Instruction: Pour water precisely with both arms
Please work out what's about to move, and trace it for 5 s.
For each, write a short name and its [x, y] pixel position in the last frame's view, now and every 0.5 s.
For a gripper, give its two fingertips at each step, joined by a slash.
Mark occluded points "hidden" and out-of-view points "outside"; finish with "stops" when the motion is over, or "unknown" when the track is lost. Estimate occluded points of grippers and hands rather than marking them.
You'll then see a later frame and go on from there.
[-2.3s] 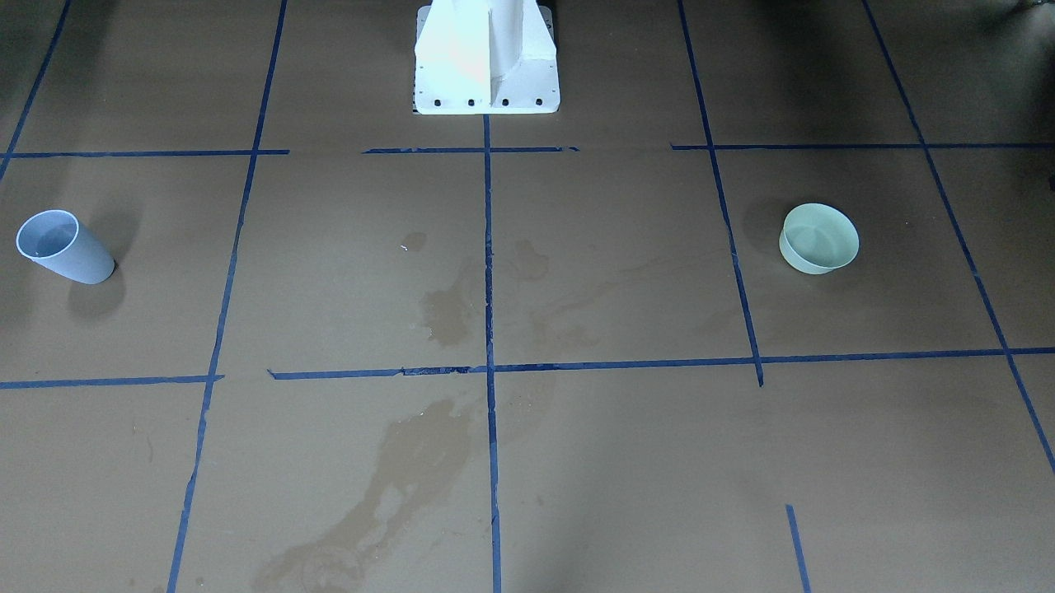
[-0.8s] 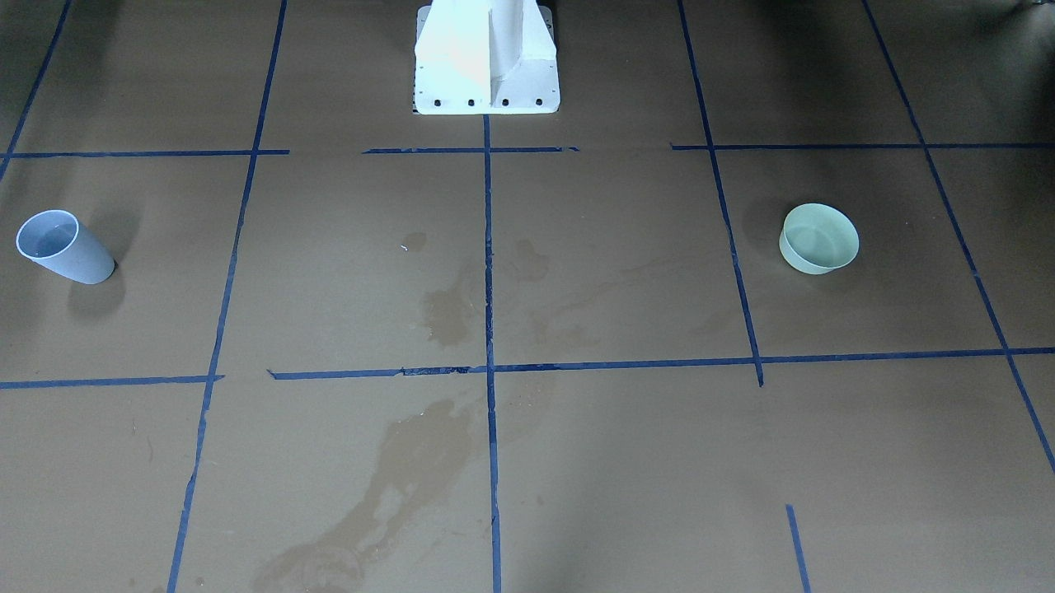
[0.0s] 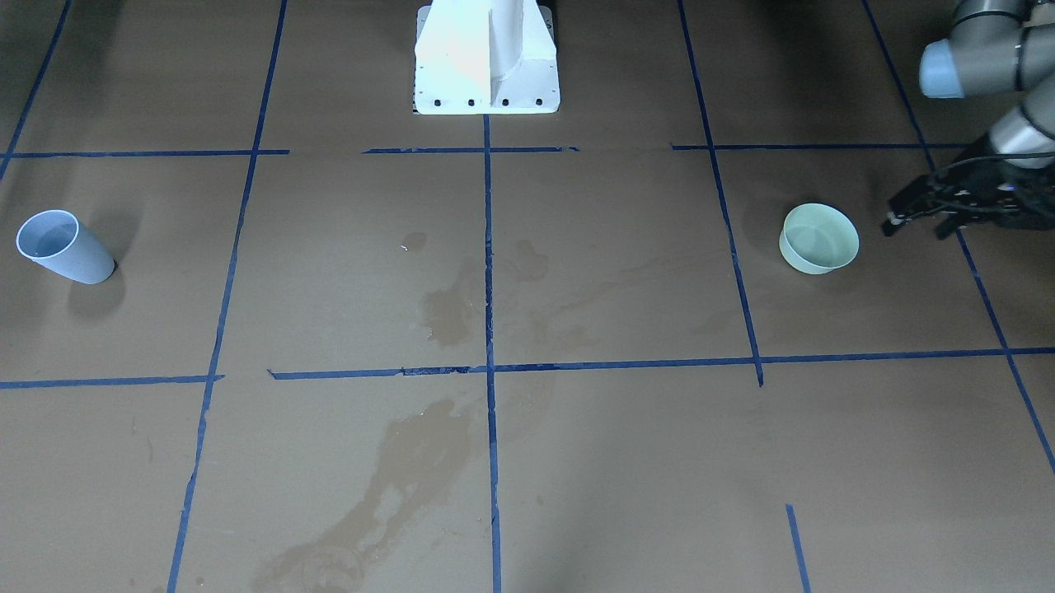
mint green bowl: [819, 239] [819, 239] [807, 239] [770, 239] [704, 242] [574, 253] [502, 257] [488, 257] stops
robot's left gripper: [936, 236]/[886, 233] [868, 237]/[824, 238] [842, 241]/[835, 241] [815, 234]/[814, 234] [743, 251]/[741, 251] [605, 261]/[603, 261] [524, 256]/[522, 256] [526, 256]/[512, 257] [589, 241]/[536, 242] [669, 236]/[610, 230] [701, 238]/[642, 231]
robot's right gripper: outside outside outside outside outside outside outside outside outside outside [12, 167]/outside

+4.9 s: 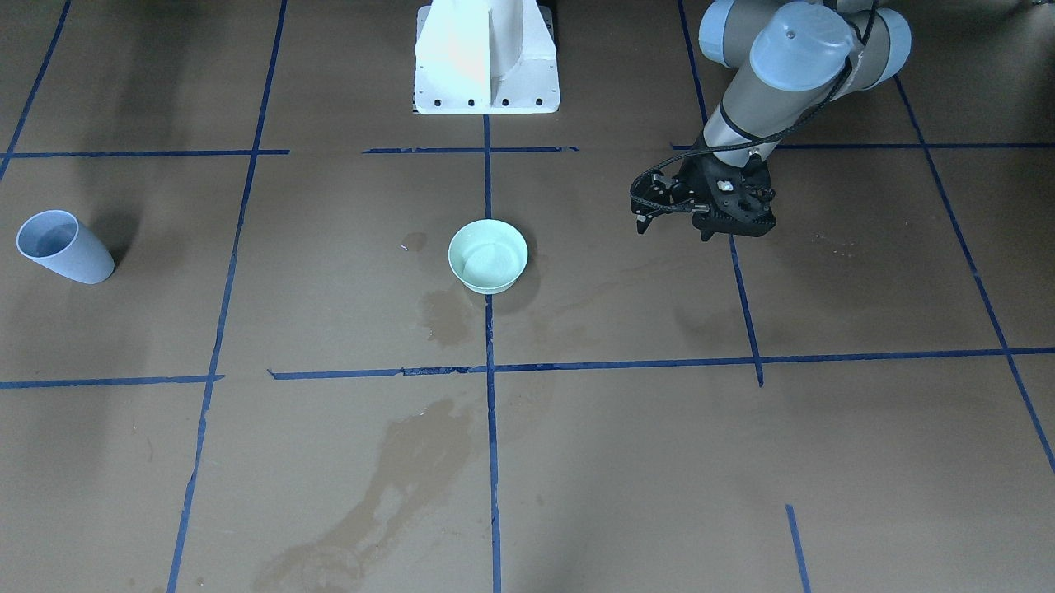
robot's right gripper: outside [37, 153]/outside [49, 163]/outside [64, 191]/[1, 194] [95, 211]/[35, 213] [110, 228]/[49, 230] [119, 240]/[58, 243] [122, 242]/[59, 246] [115, 247]/[52, 250] [114, 260]/[52, 262] [106, 266]/[43, 267]

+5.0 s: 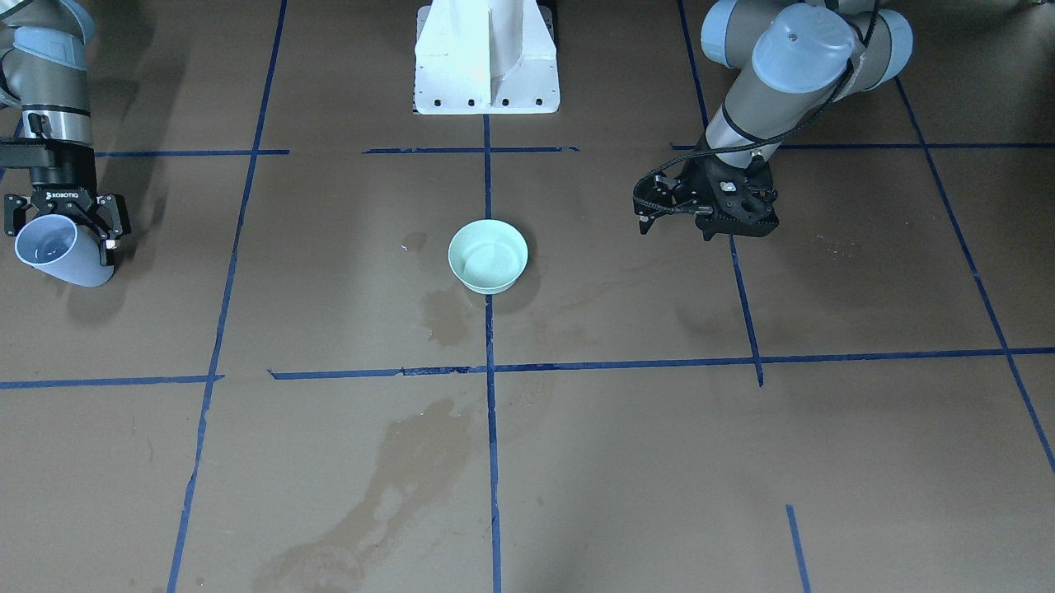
light blue cup: [64, 250] [74, 244] [83, 238] [121, 237] [219, 246] [307, 250] [390, 252] [402, 249] [410, 246] [415, 243] [418, 241]
robot's right gripper: [106, 266]/[43, 267] [106, 274]/[54, 275] [112, 269]/[58, 272] [158, 255]/[98, 263] [252, 270]/[194, 280] [343, 281]/[288, 288] [406, 282]/[357, 282] [413, 278]/[370, 275] [414, 276]/[374, 270] [421, 272]/[386, 265] [424, 268]/[392, 260]

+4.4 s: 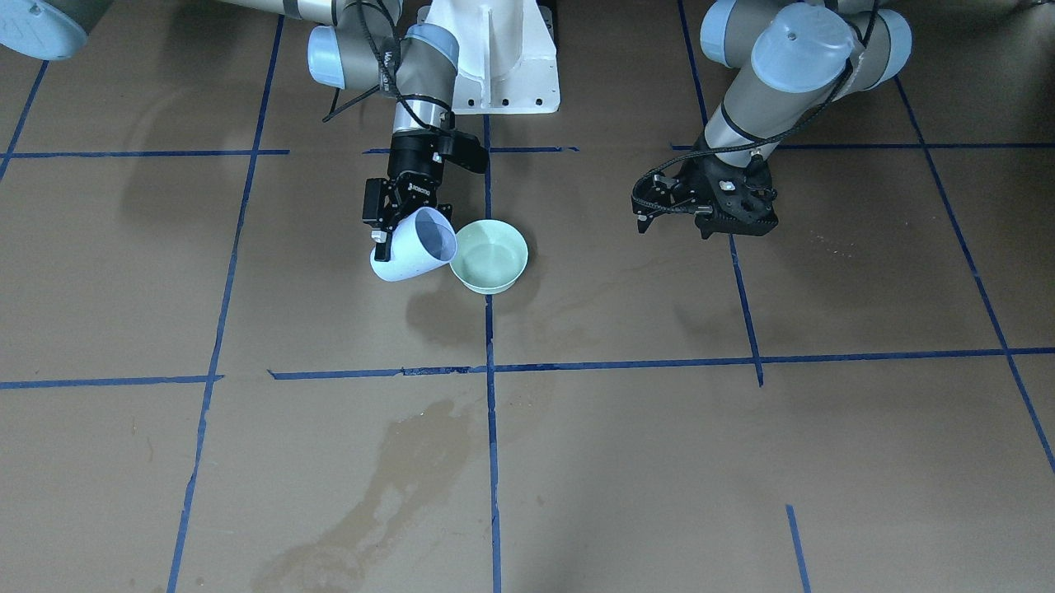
light blue cup: [414, 244] [417, 242] [420, 240] [422, 239] [422, 239] [422, 239] [420, 239] [422, 235] [425, 230] [427, 226] [367, 229]
robot's right gripper: [417, 274]/[380, 267] [425, 269]/[392, 261] [421, 268]/[391, 259] [422, 268]/[392, 259] [421, 268]/[391, 259] [420, 268]/[391, 259] [420, 268]/[390, 259] [419, 268]/[390, 259] [424, 266]/[393, 256] [430, 258]/[392, 250] [433, 255]/[383, 253]

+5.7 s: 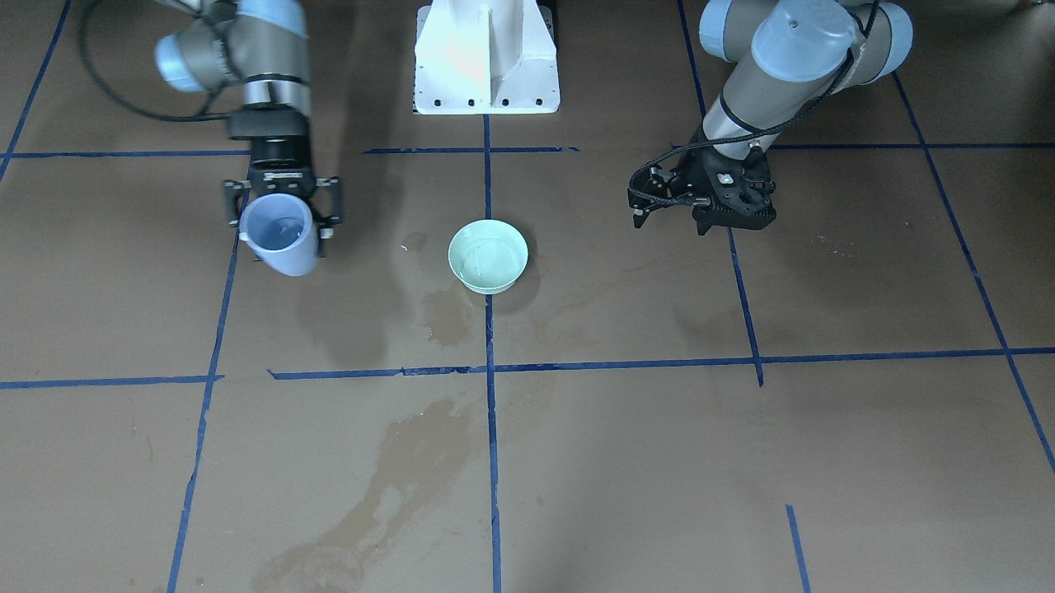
light blue cup: [280, 234] [167, 244] [73, 260] [57, 275] [62, 283] [66, 290] stops
robot's right gripper: [315, 263]/[259, 266] [187, 261]/[131, 266] [112, 285]/[56, 289] [110, 310]/[54, 313] [111, 314]/[55, 317] [111, 314]/[56, 317] [112, 314]/[54, 316] [114, 310]/[46, 313] [111, 307]/[44, 312] [124, 292]/[60, 300] [106, 262]/[44, 273]

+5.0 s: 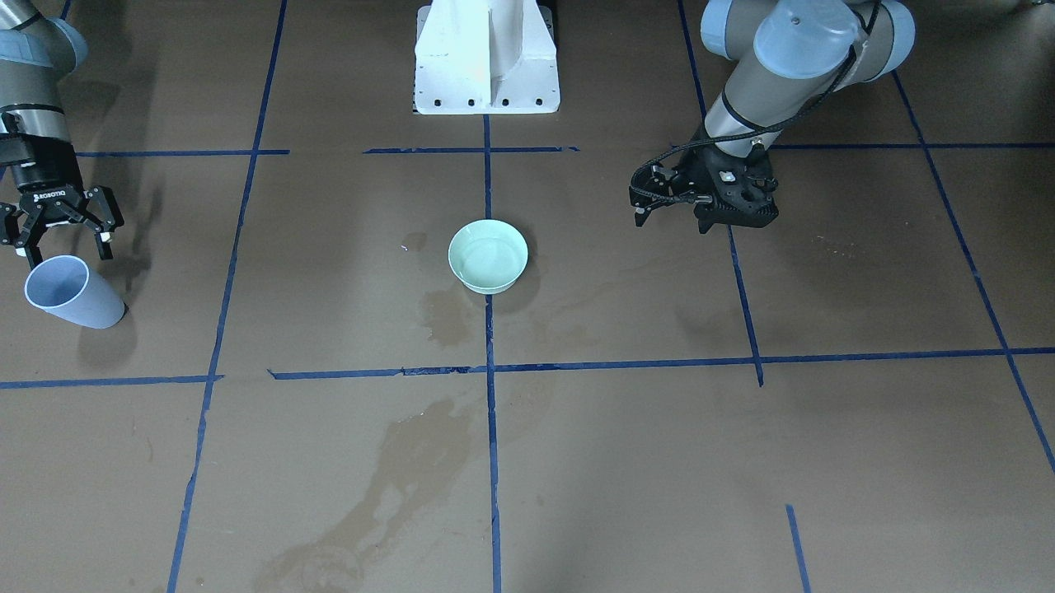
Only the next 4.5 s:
robot's left gripper: [696, 230]/[638, 224] [696, 230]/[638, 223] [693, 228]/[634, 223] [691, 229]/[633, 224] [690, 229]/[632, 225] [684, 232]/[626, 230] [655, 233]/[597, 233] [607, 233]/[550, 237] [561, 238]/[508, 245] [551, 250]/[500, 258]
robot's right gripper: [105, 261]/[43, 272] [56, 229]/outside [28, 215]/outside outside outside outside outside outside outside outside

